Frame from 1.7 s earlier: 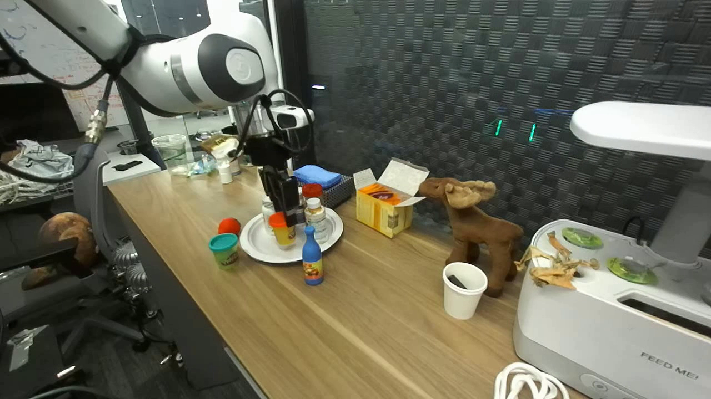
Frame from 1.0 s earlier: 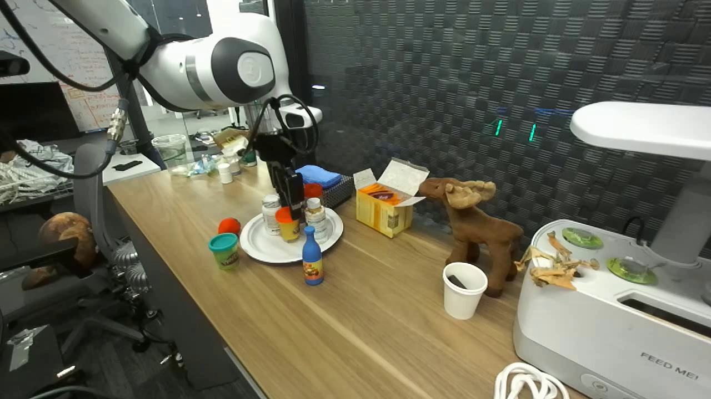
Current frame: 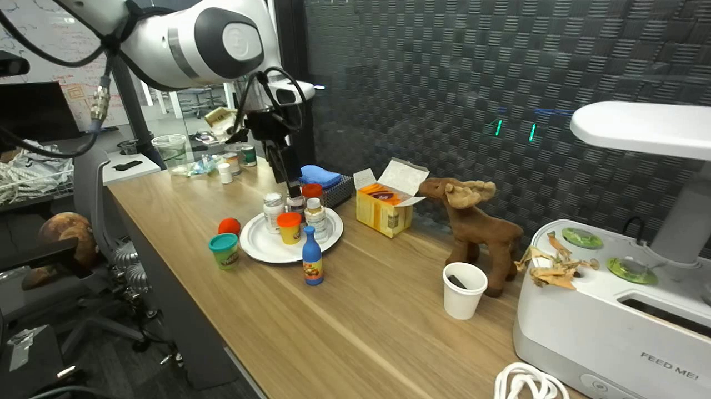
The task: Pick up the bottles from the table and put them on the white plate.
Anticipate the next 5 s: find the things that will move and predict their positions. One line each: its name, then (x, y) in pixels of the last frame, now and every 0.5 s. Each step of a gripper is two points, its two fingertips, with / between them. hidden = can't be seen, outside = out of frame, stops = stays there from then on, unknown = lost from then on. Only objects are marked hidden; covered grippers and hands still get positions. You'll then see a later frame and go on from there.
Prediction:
green tub with teal lid: (224, 250) (224, 250) (224, 250) (224, 250) (225, 250) (227, 250) (242, 245) (262, 238) (281, 233) (291, 235) (293, 237)
gripper: (296, 196)/(282, 183) (259, 198)/(253, 183) (229, 241)/(230, 221) (229, 251)/(229, 230) (226, 258)/(227, 237) (226, 258)/(228, 244) (242, 247)/(244, 233) (266, 247)/(265, 234) (287, 237)/(285, 224) (295, 239)/(293, 226) (298, 239)/(294, 223)

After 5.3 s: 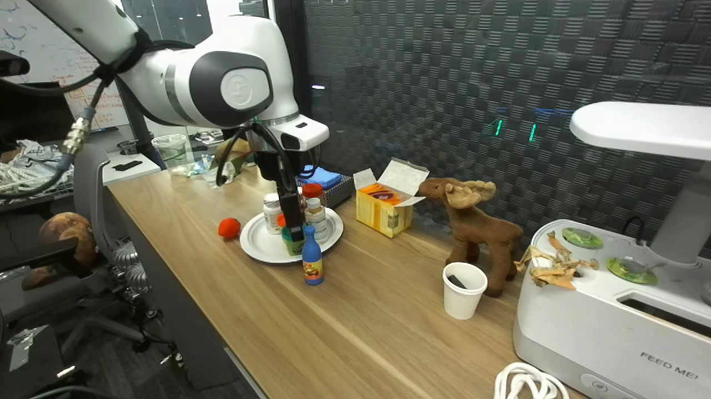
blue toy bottle: (312, 258) (312, 258) (312, 258) (312, 258) (312, 258) (312, 258) (312, 257) (306, 244) (291, 223) (280, 225) (269, 227)
gripper: (298, 239)/(293, 216) (300, 232)/(294, 209) (302, 195)/(292, 176) (302, 210)/(292, 192) (311, 232)/(303, 208) (311, 241)/(305, 217) (310, 238)/(308, 229) (307, 230)/(306, 225) (272, 187)/(271, 183) (255, 193)/(254, 189) (259, 204)/(258, 199)

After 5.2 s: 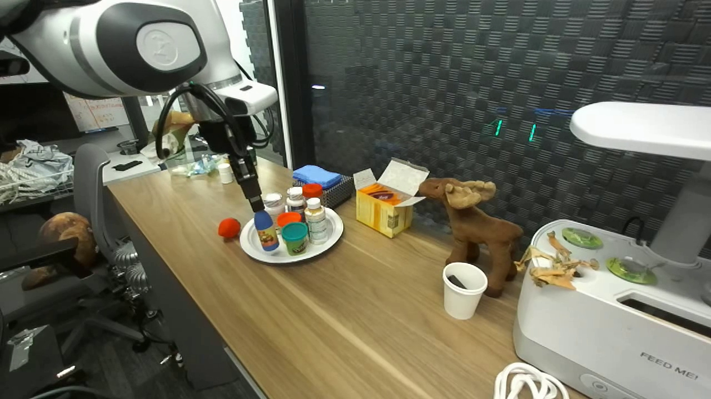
blue toy bottle: (264, 227) (269, 230) (274, 232) stops
gripper: (259, 209)/(257, 204) (264, 214)/(262, 209) (270, 215)/(267, 210) (274, 220)/(268, 210) (268, 214)/(257, 196) (233, 199)/(232, 181) (219, 215)/(223, 194) (217, 220)/(223, 198) (216, 228)/(219, 206) (225, 233)/(225, 212) (223, 233)/(223, 221)

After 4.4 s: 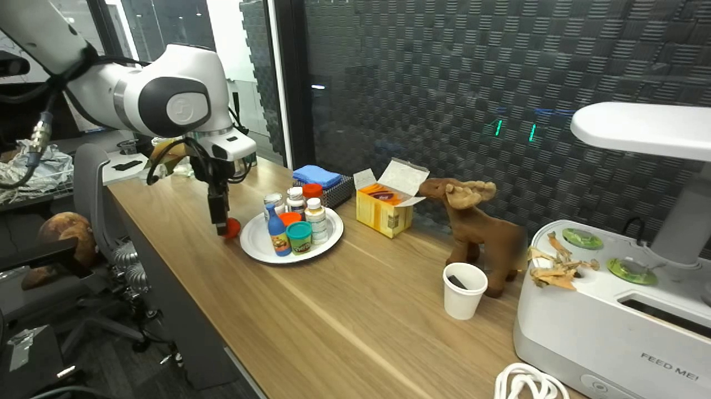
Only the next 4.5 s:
red toy tomato: (229, 228) (224, 226) (224, 221) (239, 213) (255, 222) (250, 228) (256, 225) (263, 230) (266, 237) (265, 237)
gripper: (224, 232)/(224, 211) (225, 233)/(224, 220) (213, 229)/(213, 218) (239, 216)/(238, 206) (251, 230)/(250, 220) (245, 235)/(245, 225) (251, 233)/(250, 223) (261, 225)/(258, 212) (251, 224)/(250, 206) (228, 195)/(227, 180)

